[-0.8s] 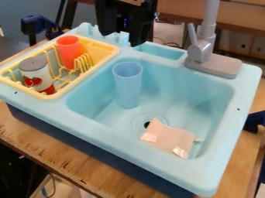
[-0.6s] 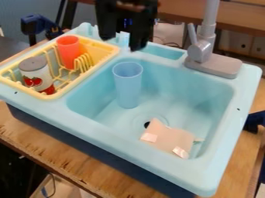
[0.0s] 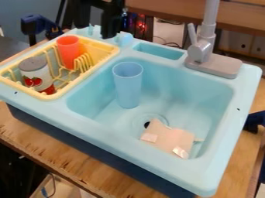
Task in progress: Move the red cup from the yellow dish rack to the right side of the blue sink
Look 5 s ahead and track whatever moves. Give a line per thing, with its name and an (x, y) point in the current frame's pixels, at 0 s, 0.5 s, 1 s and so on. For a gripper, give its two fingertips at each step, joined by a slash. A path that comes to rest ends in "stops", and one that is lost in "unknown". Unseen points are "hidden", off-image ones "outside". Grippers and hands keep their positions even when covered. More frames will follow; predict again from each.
red cup: (69, 52) (69, 52) (69, 52) (69, 52) (69, 52) (69, 52) (71, 47) (81, 32) (99, 27) (135, 44) (166, 69)
black robot gripper: (81, 28)/(108, 38) (65, 29)/(90, 39) (68, 35)/(90, 45) (70, 41)/(91, 52) (71, 43)/(86, 52) (71, 45)/(80, 49) (75, 41)/(80, 44) (84, 27)/(89, 30) (100, 20)/(105, 23) (135, 36)/(140, 39) (168, 64)/(173, 67)

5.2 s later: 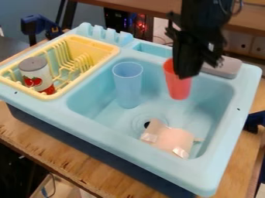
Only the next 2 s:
red cup: (178, 79) (193, 96) (204, 107) (204, 109) (204, 112)
black robot gripper: (181, 75)/(187, 78) (196, 92)/(202, 96) (207, 104)/(212, 108) (194, 83)/(209, 94) (180, 62)/(206, 80)

